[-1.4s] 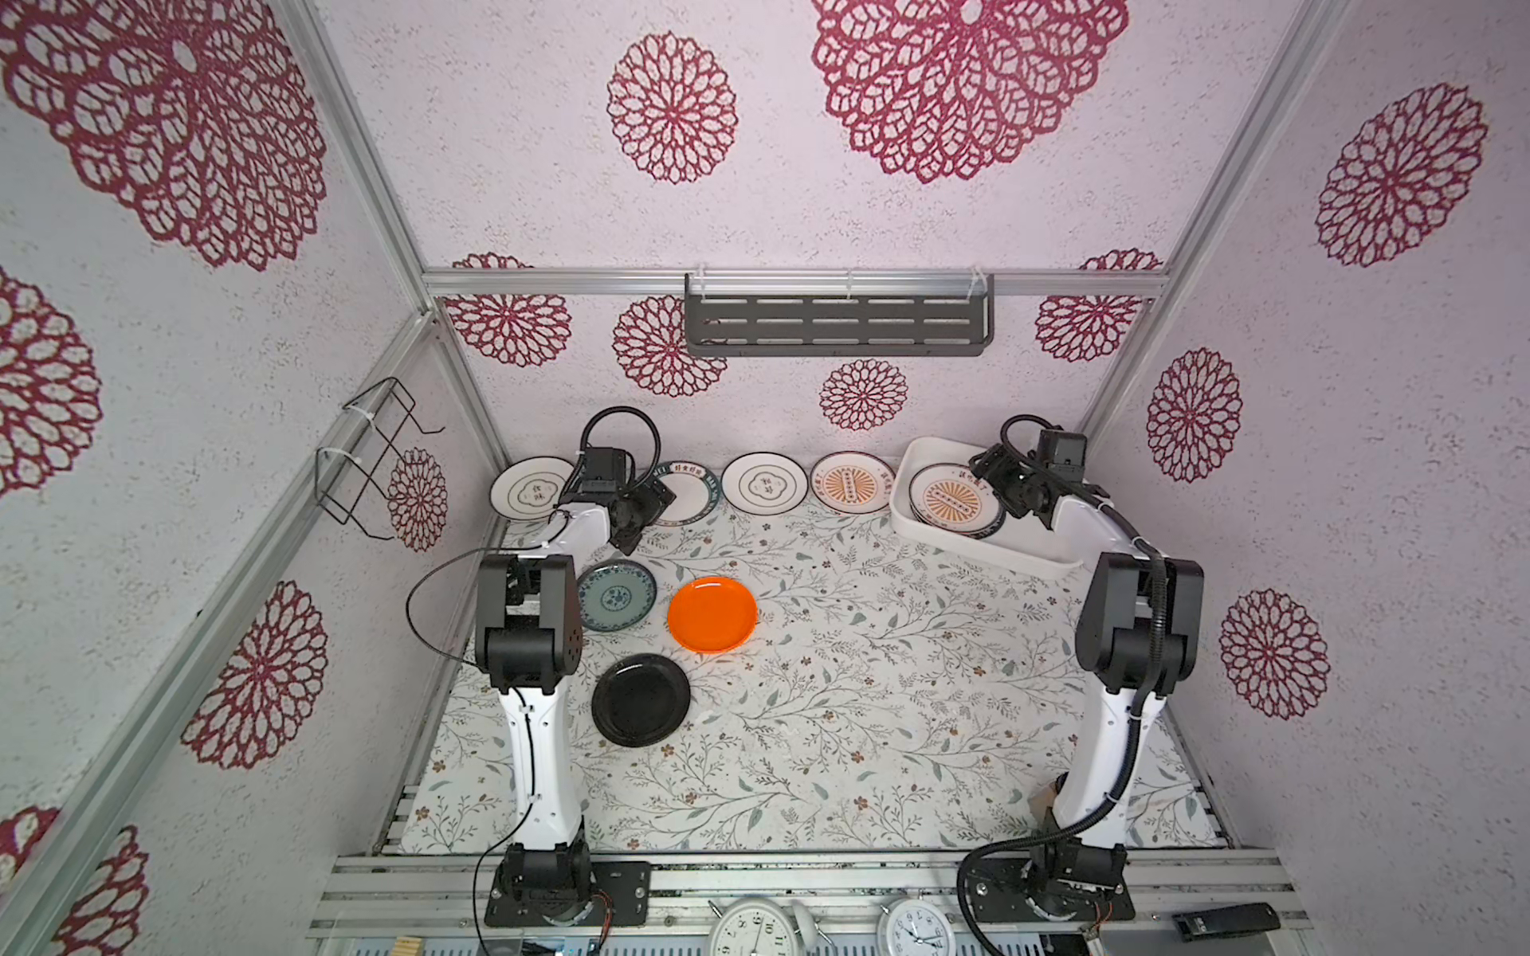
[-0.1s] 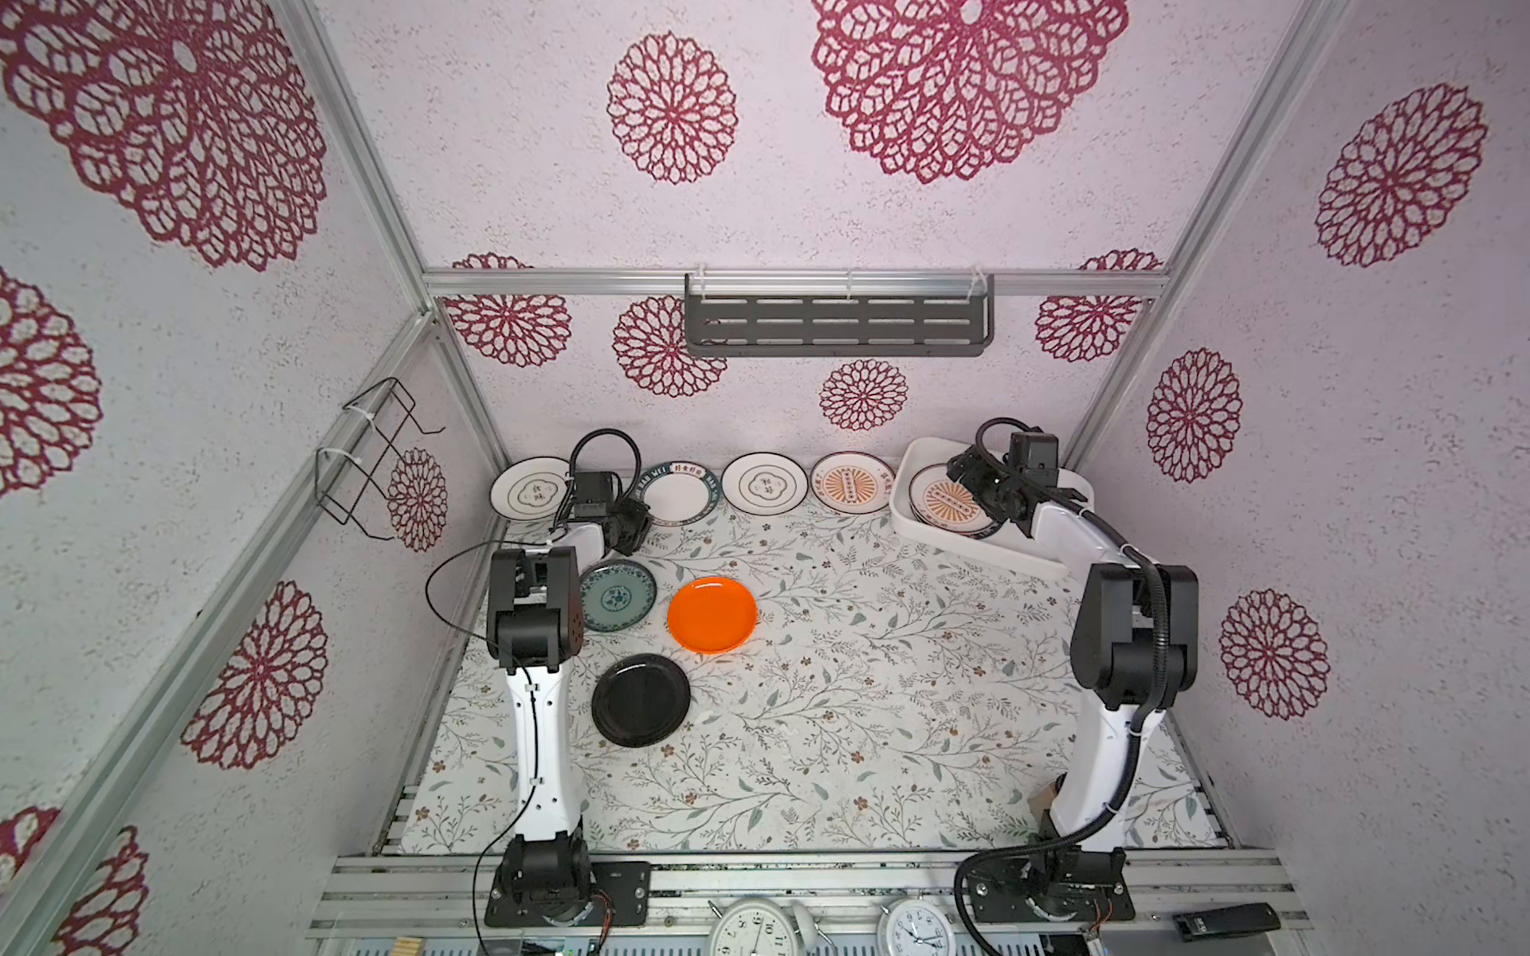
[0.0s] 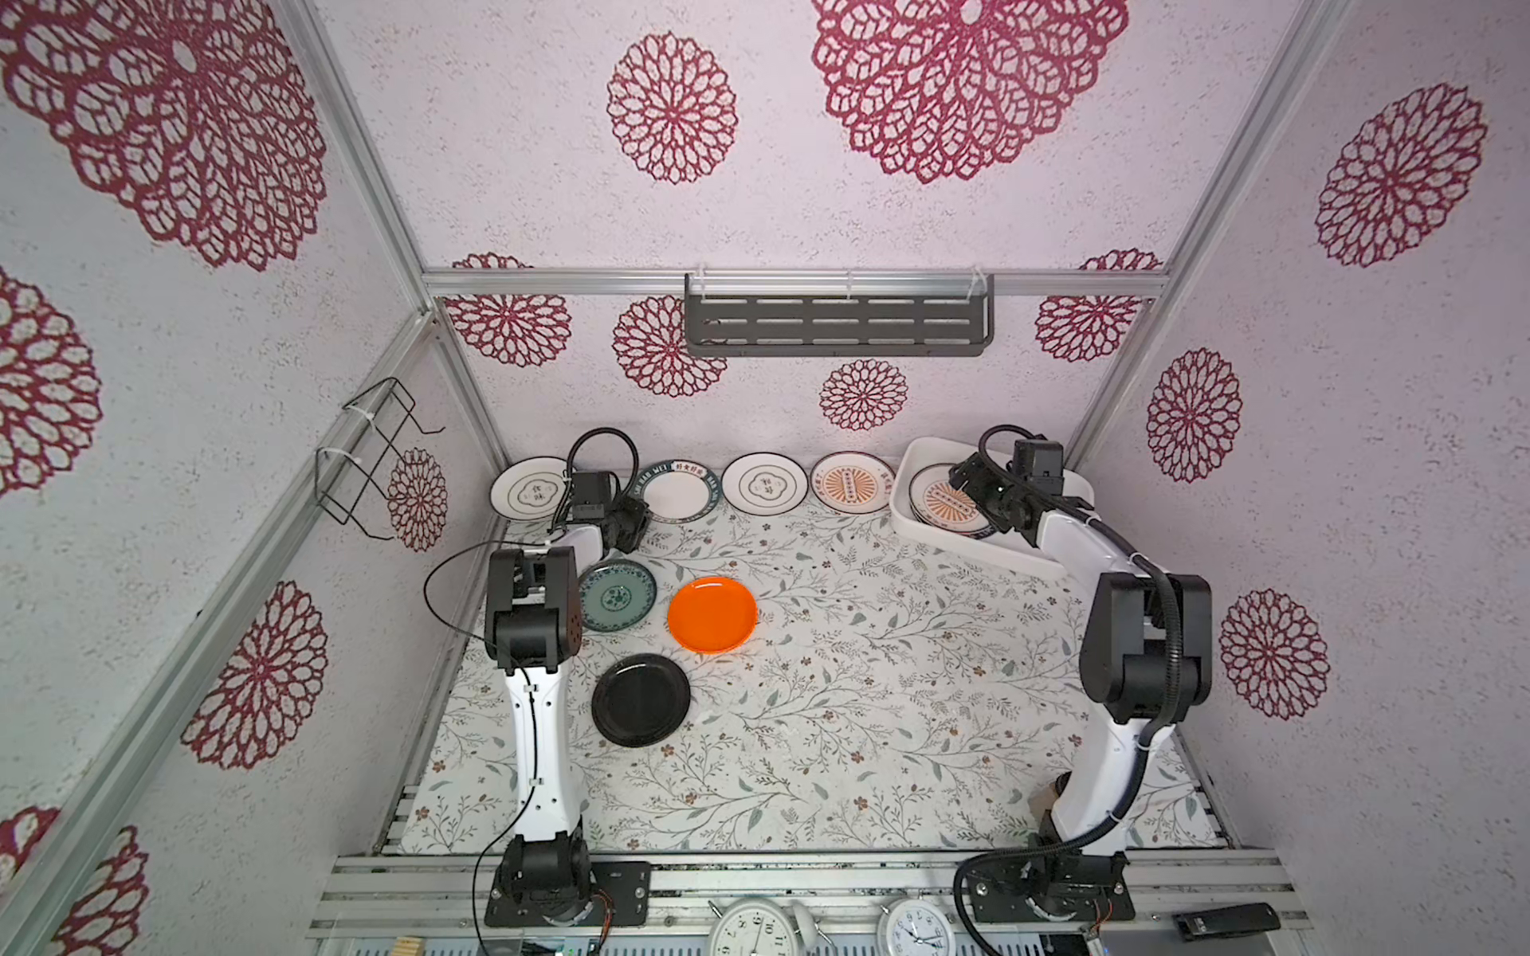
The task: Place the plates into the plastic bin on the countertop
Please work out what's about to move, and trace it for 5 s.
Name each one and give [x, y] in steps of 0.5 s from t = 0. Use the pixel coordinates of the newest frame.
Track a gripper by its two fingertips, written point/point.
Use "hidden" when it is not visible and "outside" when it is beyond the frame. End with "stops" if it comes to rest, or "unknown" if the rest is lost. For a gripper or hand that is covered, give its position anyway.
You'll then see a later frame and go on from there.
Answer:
green-rimmed white plate: [677, 492] [693, 495] [709, 497] [722, 500] [724, 503] [728, 505] [736, 507] [758, 506] [838, 489] [934, 472] [971, 480]
robot's left gripper: [651, 517]/[652, 514] [639, 520]/[640, 517] [654, 515]/[655, 512] [680, 522]/[682, 520] [679, 527]/[681, 525] [687, 520]/[689, 518] [692, 521]/[694, 518] [685, 517]/[699, 493] [668, 514]/[688, 482] [657, 495]/[684, 458] [659, 488]/[686, 450]
robot's right gripper: [953, 470]/[985, 501] [933, 481]/[966, 512] [831, 491]/[870, 515] [776, 506]/[802, 520] [791, 513]/[828, 530] [776, 484]/[800, 495] [782, 494]/[784, 495] [797, 501]/[799, 502] [886, 481]/[888, 482] [984, 481]/[986, 483] [1018, 488]/[1019, 490]

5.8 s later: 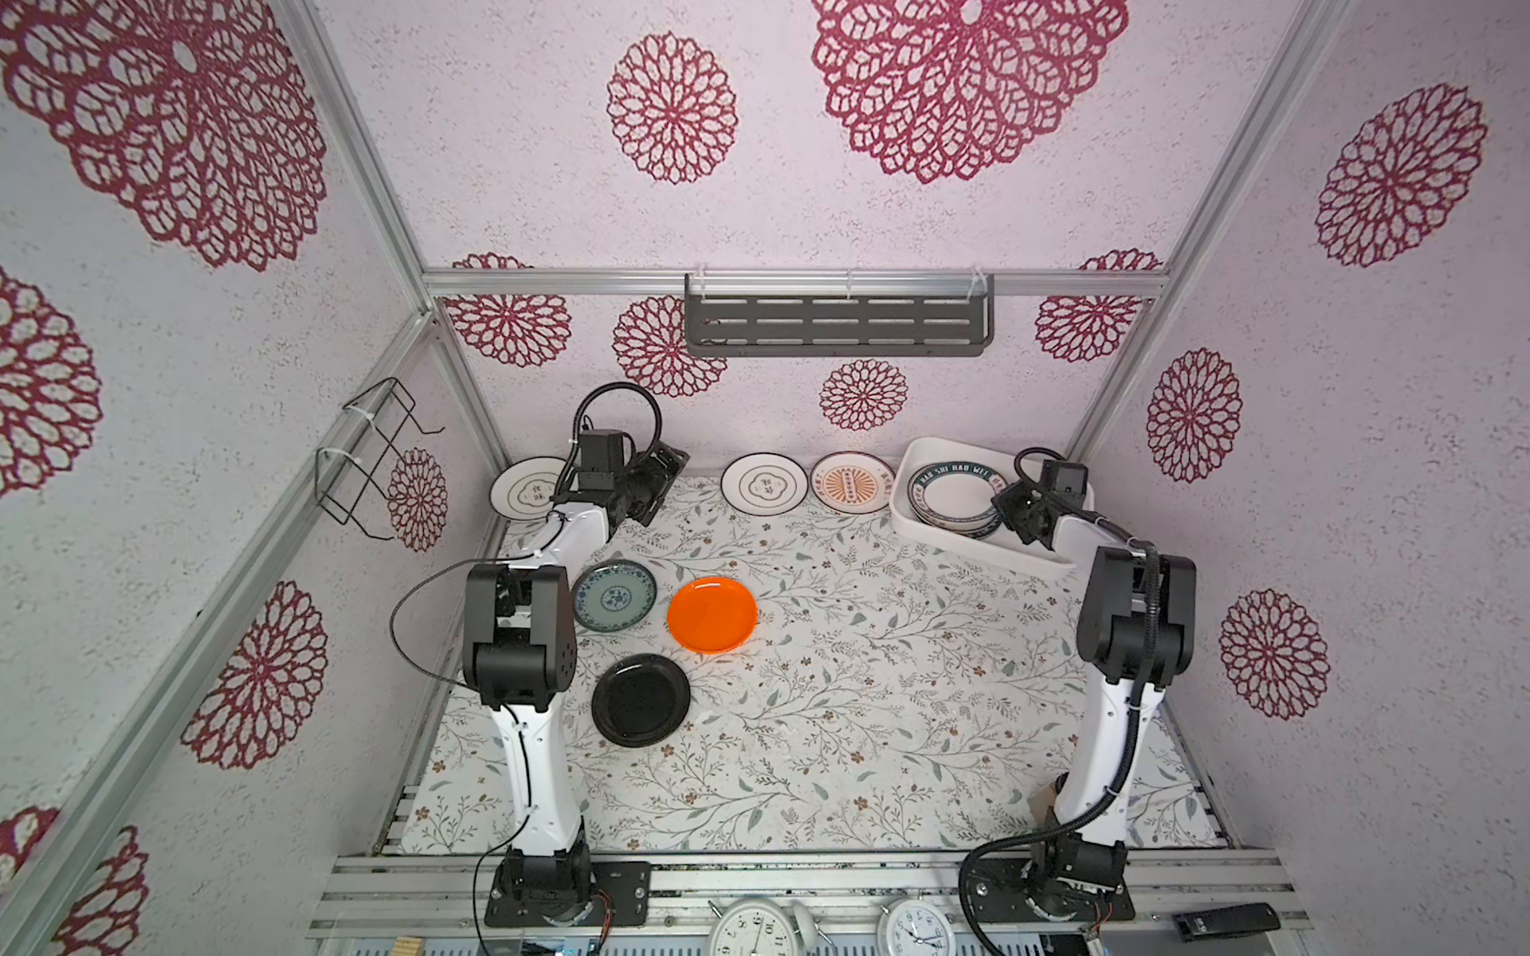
white plate with black rings: [533, 488] [533, 488] [533, 488] [533, 488] [535, 488] [537, 488] [538, 488] [538, 487] [538, 485] [570, 488] [615, 489]
robot's left gripper: [664, 496]/[688, 456] [665, 502]/[688, 461] [657, 516]/[681, 475] [611, 528]/[636, 483] [549, 549]/[568, 500] [535, 562]/[545, 515] [536, 539]/[537, 503] [537, 526]/[535, 507] [538, 521]/[537, 519] [548, 534]/[548, 532] [600, 520]/[600, 518]
robot's right gripper: [1000, 501]/[1001, 503] [992, 495]/[1008, 518] [991, 474]/[1018, 507] [958, 451]/[989, 485] [844, 420]/[869, 448] [810, 441]/[832, 471] [815, 425]/[836, 458] [821, 440]/[843, 475] [825, 442]/[846, 477] [831, 459]/[854, 494] [837, 459]/[863, 491]

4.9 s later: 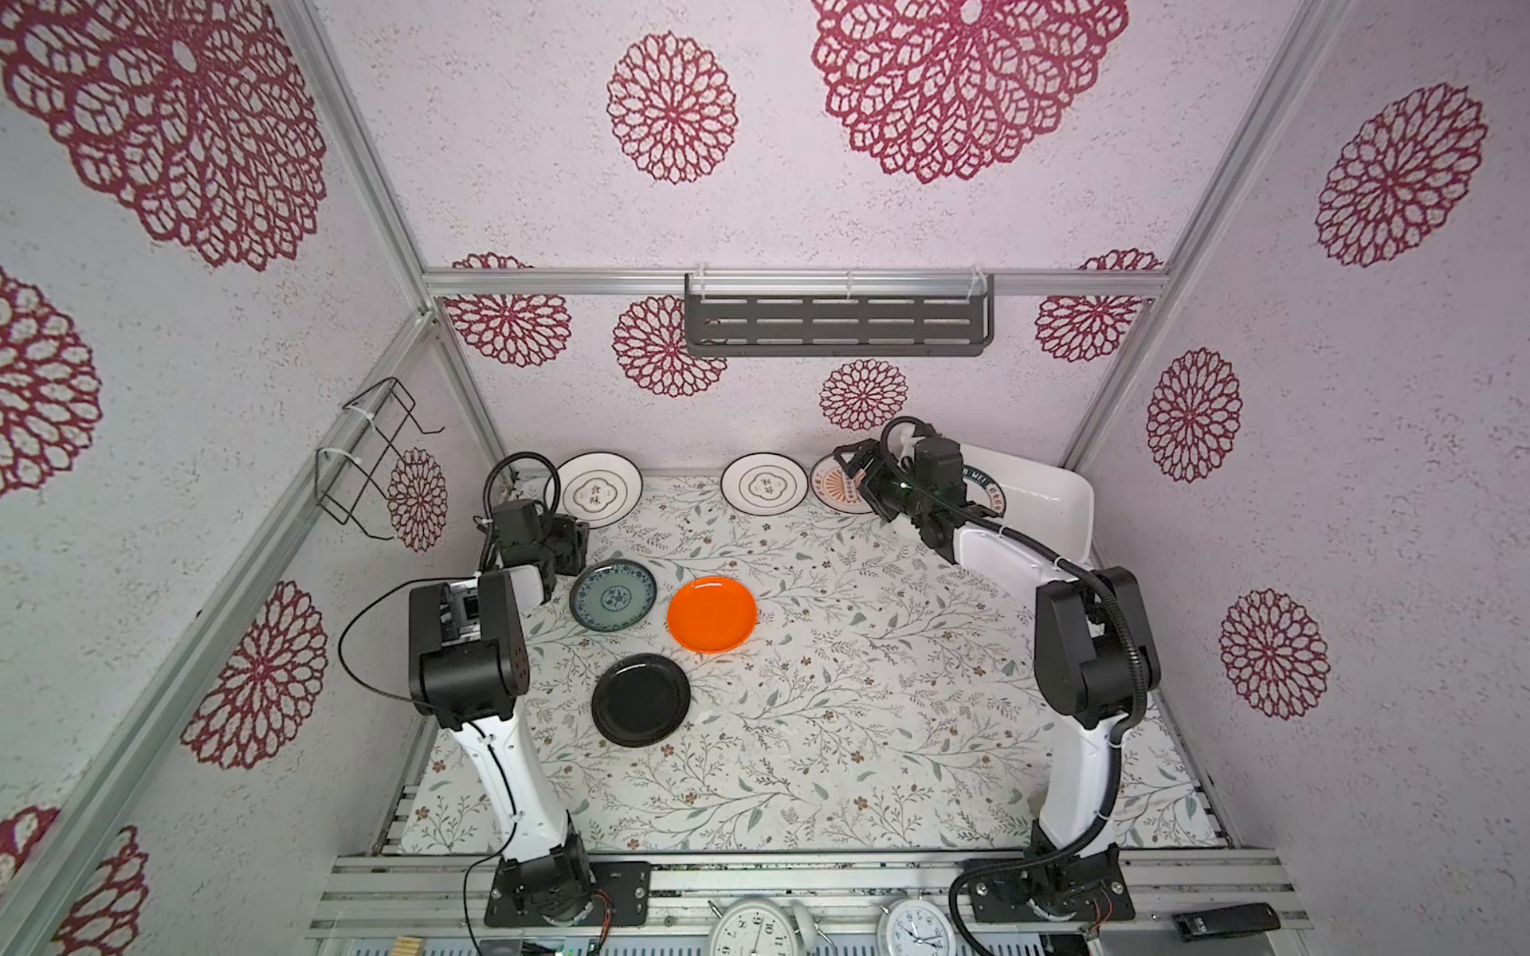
white plate with black rings: [595, 490] [693, 483] [751, 485] [757, 491] [760, 493] [784, 494] [858, 478] [940, 466] [958, 469] [959, 475] [961, 482]
robot's left gripper: [587, 527]/[587, 525] [666, 515]/[667, 513] [713, 512]/[715, 510] [719, 519]/[720, 517] [719, 522]/[727, 509] [696, 511]/[720, 482] [670, 495]/[703, 464] [645, 479]/[681, 445] [642, 471]/[680, 436] [626, 479]/[669, 444] [608, 478]/[655, 441]
robot's right gripper: [837, 451]/[863, 484] [829, 478]/[859, 506] [798, 482]/[823, 501] [799, 498]/[810, 505] [803, 496]/[805, 498] [824, 496]/[825, 498] [903, 491]/[905, 493] [983, 480]/[985, 482] [1008, 490]/[1009, 493] [996, 498]/[997, 501] [995, 493]/[998, 496]

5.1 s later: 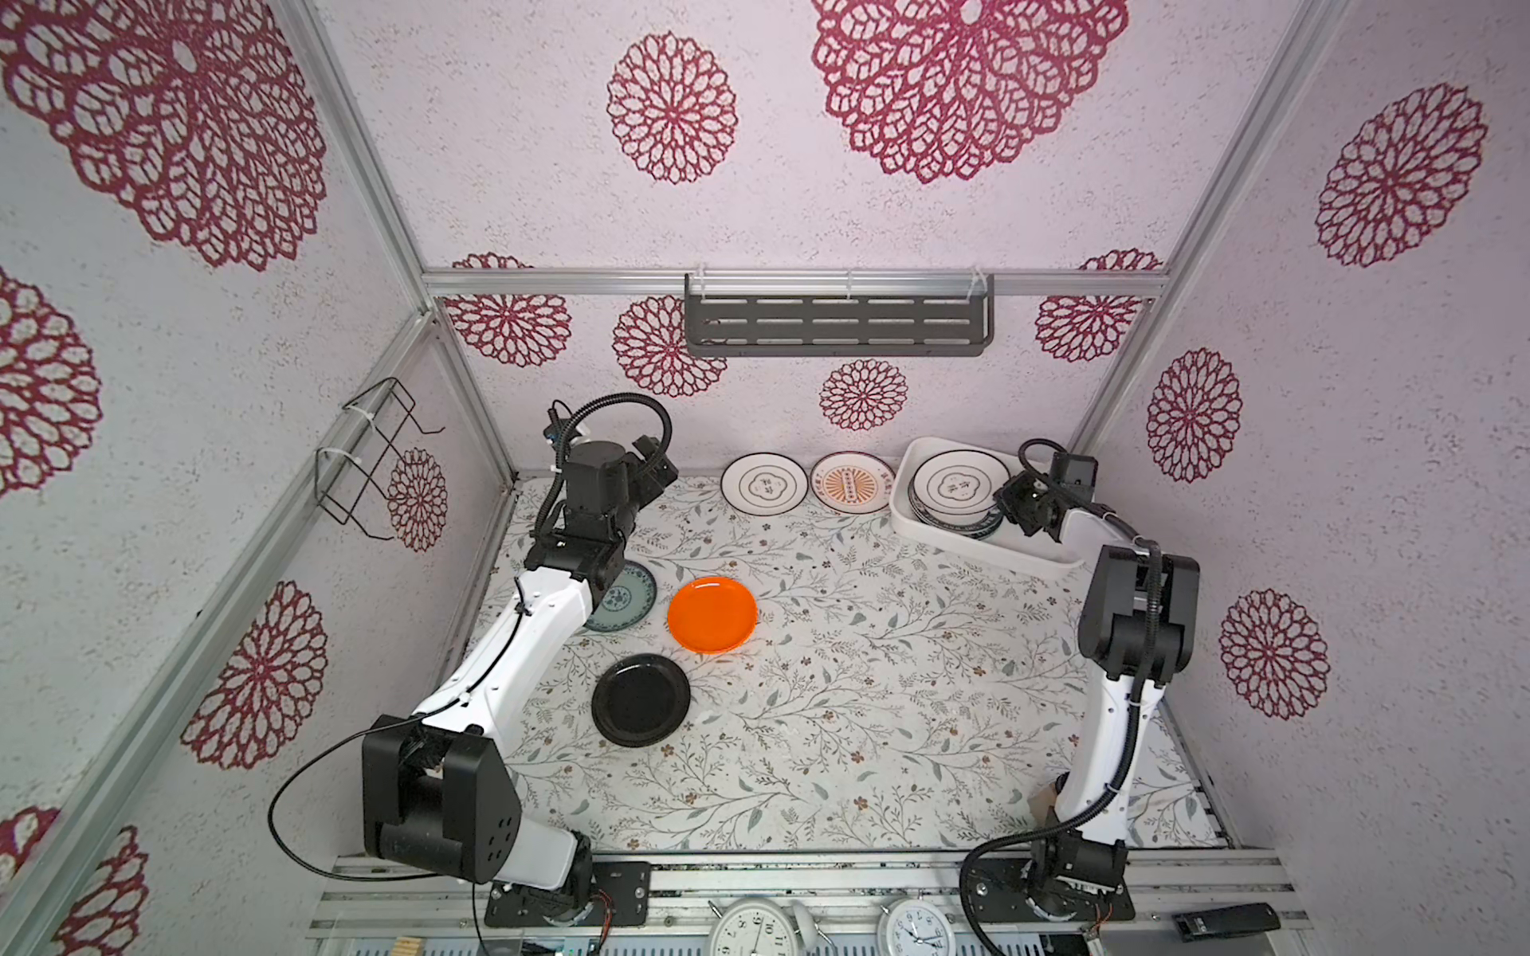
robot's left gripper: [610, 479]/[657, 443] [611, 479]/[658, 443] [632, 467]/[679, 434] [682, 481]/[716, 448] [706, 507]/[727, 469] [711, 516]/[727, 475] [721, 507]/[733, 468] [725, 501]/[730, 475] [731, 502]/[736, 481] [740, 501]/[741, 499] [732, 521]/[733, 518]
robot's right gripper: [996, 492]/[998, 496] [991, 496]/[1000, 508] [991, 485]/[1018, 515] [946, 472]/[982, 499] [926, 485]/[971, 510] [932, 469]/[977, 495] [915, 463]/[956, 493] [902, 439]/[941, 469] [901, 459]/[941, 488] [908, 471]/[950, 500] [904, 472]/[939, 504]

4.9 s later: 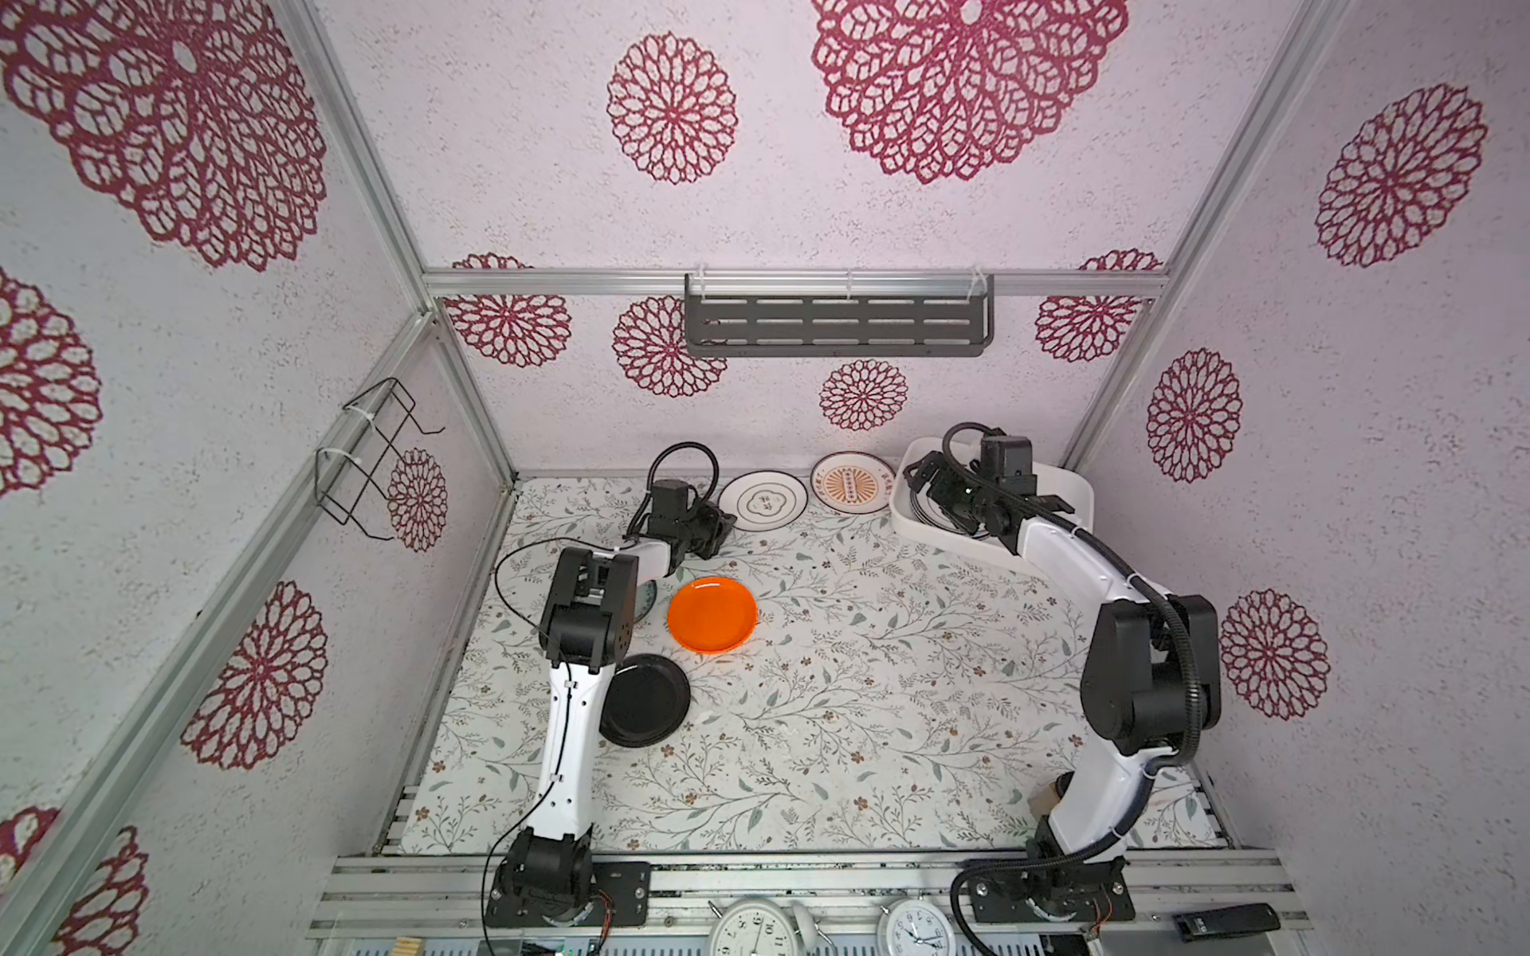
white plate with black rings: [763, 500] [758, 483] [767, 504] [765, 512] [780, 500] [861, 488] [940, 480] [971, 490] stops
robot's left gripper: [734, 519]/[735, 516] [725, 501]/[726, 498] [724, 514]/[726, 512] [721, 521]/[730, 508] [683, 500]/[716, 468] [640, 498]/[682, 467] [636, 467]/[677, 436] [644, 452]/[682, 420] [649, 453]/[687, 420] [654, 462]/[692, 429] [649, 477]/[688, 445]
robot's right gripper: [907, 471]/[944, 502] [841, 473]/[871, 499] [807, 500]/[825, 515] [809, 502]/[811, 503] [820, 495]/[822, 497] [902, 488]/[904, 490] [975, 489]/[977, 491] [1008, 498]/[1009, 501] [1006, 499]/[1010, 506] [1002, 495]/[1022, 525] [967, 462]/[997, 498]

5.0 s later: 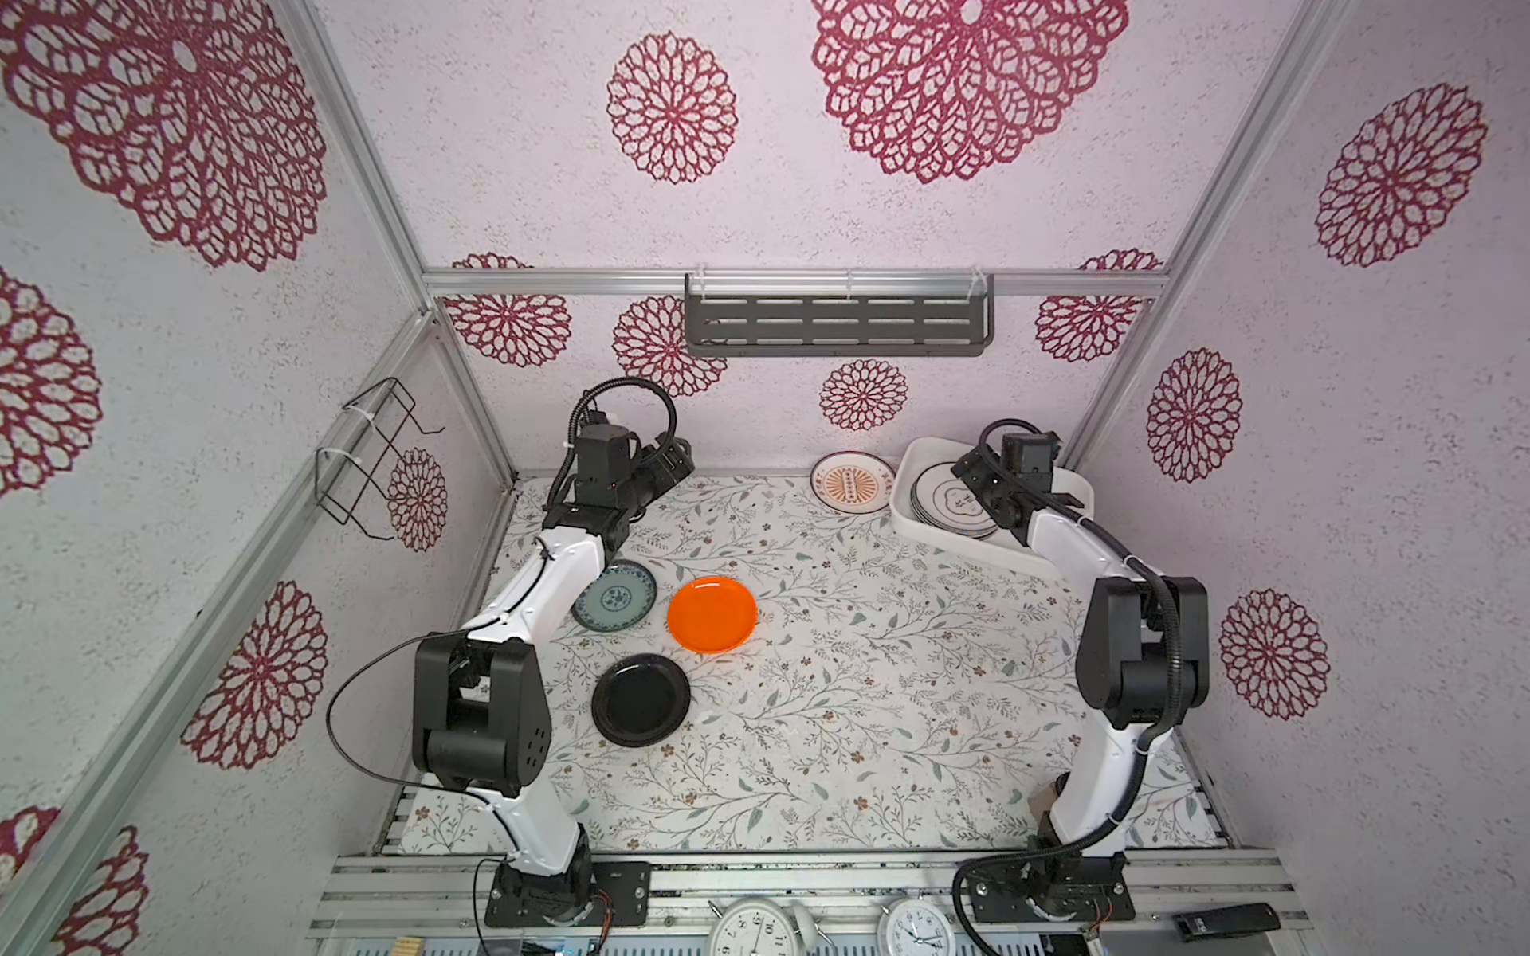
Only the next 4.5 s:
white plate with orange pattern: [851, 483] [851, 483] [851, 483] [852, 483] [853, 483] [853, 482] [851, 485] [829, 505] [788, 515] [785, 476]
robot's left gripper: [648, 477]/[688, 445] [641, 500]/[684, 470] [636, 505]/[682, 479] [637, 495]/[682, 470] [626, 498]/[673, 472] [607, 493]/[655, 465] [606, 505]/[653, 474] [619, 517]/[661, 484] [643, 527]/[683, 495] [677, 520]/[715, 491]
robot's right gripper: [961, 459]/[992, 495] [873, 462]/[905, 499] [837, 489]/[856, 530] [841, 498]/[848, 537] [841, 491]/[842, 523] [850, 501]/[849, 513] [854, 513]/[854, 515] [830, 537]/[830, 539] [799, 556]/[799, 558] [801, 509]/[802, 511]

